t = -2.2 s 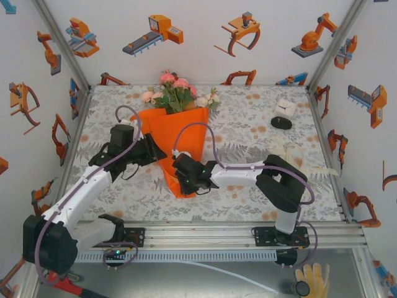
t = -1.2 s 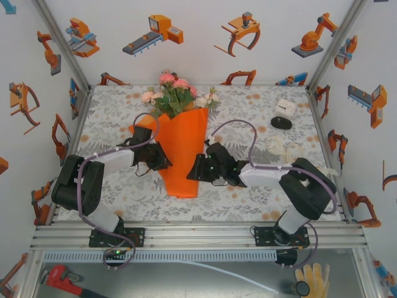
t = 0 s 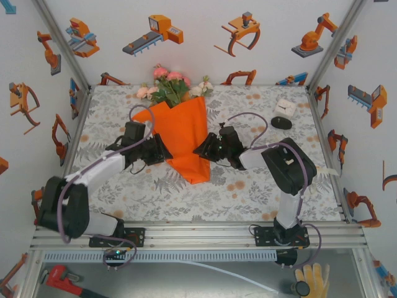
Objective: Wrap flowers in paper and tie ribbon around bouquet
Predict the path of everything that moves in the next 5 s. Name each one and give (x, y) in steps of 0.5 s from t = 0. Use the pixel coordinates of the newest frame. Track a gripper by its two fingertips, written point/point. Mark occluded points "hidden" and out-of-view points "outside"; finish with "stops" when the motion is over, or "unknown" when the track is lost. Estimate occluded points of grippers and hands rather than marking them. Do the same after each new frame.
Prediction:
orange wrapping paper: (179, 135) (179, 137) (178, 139) (177, 140) stops
robot's left gripper: (160, 151)/(167, 147) (184, 159)/(189, 157) (179, 179)/(183, 176) (178, 178)/(183, 176) (177, 179)/(181, 177) (171, 180)/(176, 178) (172, 153)/(178, 152) (189, 171)/(195, 169) (185, 173)/(191, 172) (184, 174)/(190, 172) (182, 174)/(188, 173)
robot's right gripper: (199, 144)/(204, 148) (196, 153)/(201, 157) (197, 150)/(202, 155) (202, 125)/(206, 131) (203, 110)/(207, 116) (203, 96)/(206, 102) (204, 96)/(207, 101) (206, 100)/(210, 105) (209, 117)/(213, 123) (197, 156)/(201, 161) (205, 142)/(208, 147)

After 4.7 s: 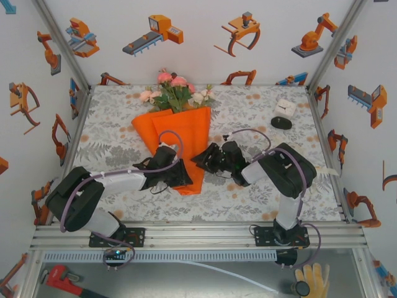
orange wrapping paper: (177, 142) (176, 143) (175, 143) (174, 144) (173, 144) (173, 144) (172, 145) (172, 145) (172, 145) (170, 148) (170, 148)
robot's left gripper: (183, 174)/(189, 173) (182, 174)/(188, 173) (179, 175)/(186, 173) (176, 175)/(182, 173) (174, 175)/(181, 173) (174, 175)/(180, 173) (172, 176)/(178, 174) (172, 176)/(178, 174) (171, 177)/(177, 175) (168, 179)/(174, 177) (164, 179)/(171, 177)
robot's right gripper: (199, 152)/(203, 157) (203, 138)/(207, 143) (210, 121)/(212, 126) (210, 111)/(213, 117) (212, 104)/(215, 110) (213, 106)/(216, 112) (206, 120)/(210, 126) (198, 141)/(203, 146) (192, 155)/(197, 160) (189, 164)/(194, 169) (181, 168)/(187, 172)

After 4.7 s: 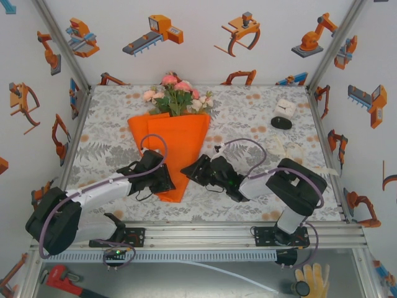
robot's left gripper: (165, 179)/(171, 177) (164, 179)/(171, 177) (165, 179)/(171, 177) (165, 179)/(171, 177) (164, 180)/(171, 177) (161, 177)/(171, 173) (158, 170)/(170, 166) (153, 173)/(164, 169) (152, 176)/(161, 172) stops
robot's right gripper: (189, 163)/(193, 167) (187, 166)/(192, 170) (200, 145)/(203, 150) (207, 124)/(210, 130) (216, 110)/(219, 116) (227, 101)/(232, 106) (236, 119)/(242, 124) (201, 139)/(208, 142) (169, 175)/(173, 176) (177, 190)/(177, 190) (183, 191)/(183, 191)

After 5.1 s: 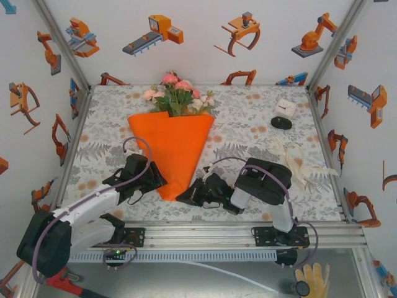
orange wrapping paper: (171, 148) (173, 148) (174, 148) (175, 148) (177, 148) (181, 149) (189, 155) stops
cream ribbon: (299, 165) (299, 165) (299, 165) (299, 165) (299, 165) (299, 165) (299, 163) (295, 96) (253, 119) (250, 119) (223, 140)
robot's left gripper: (151, 177)/(160, 173) (151, 177)/(160, 173) (146, 175)/(157, 170) (145, 164)/(157, 160) (195, 160)/(207, 165) (199, 164)/(214, 170) (195, 160)/(211, 166) (209, 144)/(224, 152) (235, 98)/(250, 112) (238, 87)/(250, 94) (215, 89)/(215, 89)
robot's right gripper: (184, 191)/(184, 191) (190, 189)/(190, 189) (189, 175)/(191, 176) (207, 146)/(211, 148) (282, 121)/(295, 131) (288, 138)/(295, 142) (302, 131)/(302, 131) (337, 18)/(337, 18) (270, 46)/(270, 46) (263, 54)/(263, 54) (248, 101)/(263, 101)

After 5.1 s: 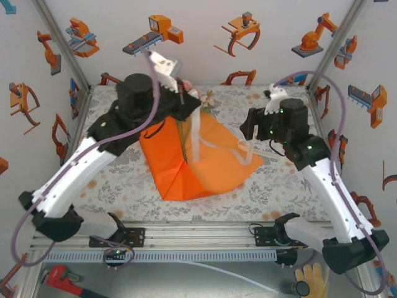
cream ribbon: (217, 144) (192, 161) (185, 164) (179, 165) (176, 176) (187, 203) (194, 209) (197, 207) (195, 204) (193, 202) (192, 201)
robot's left gripper: (197, 89)/(197, 89) (133, 104)/(133, 104) (101, 126)/(101, 126) (89, 132)/(89, 132) (64, 162)/(64, 162) (84, 154)/(84, 154) (95, 169)/(95, 169) (94, 173)/(94, 173) (79, 152)/(83, 146) (75, 127)/(88, 114) (178, 167)/(195, 177)
robot's right gripper: (244, 116)/(259, 114) (218, 149)/(230, 138) (227, 145)/(239, 143) (249, 137)/(249, 137) (262, 173)/(262, 173) (255, 191)/(255, 191) (248, 185)/(248, 185) (248, 187)/(248, 187) (238, 182)/(242, 184) (243, 165)/(250, 169) (261, 150)/(271, 157)

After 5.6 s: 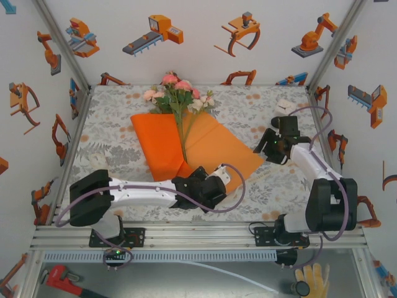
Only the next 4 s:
orange wrapping paper: (190, 156) (189, 153) (177, 148) (169, 149) (163, 149) stops
robot's left gripper: (202, 177)/(216, 192) (207, 182)/(210, 184) (181, 174)/(181, 174) (157, 175)/(157, 175) (145, 182)/(146, 182) (138, 185)/(143, 179) (115, 172)/(128, 160) (127, 157)/(140, 145) (136, 149)/(140, 144)
robot's right gripper: (261, 144)/(271, 151) (262, 145)/(272, 151) (244, 138)/(254, 143) (199, 146)/(208, 147) (176, 147)/(183, 147) (170, 153)/(178, 154) (171, 151)/(179, 152) stops

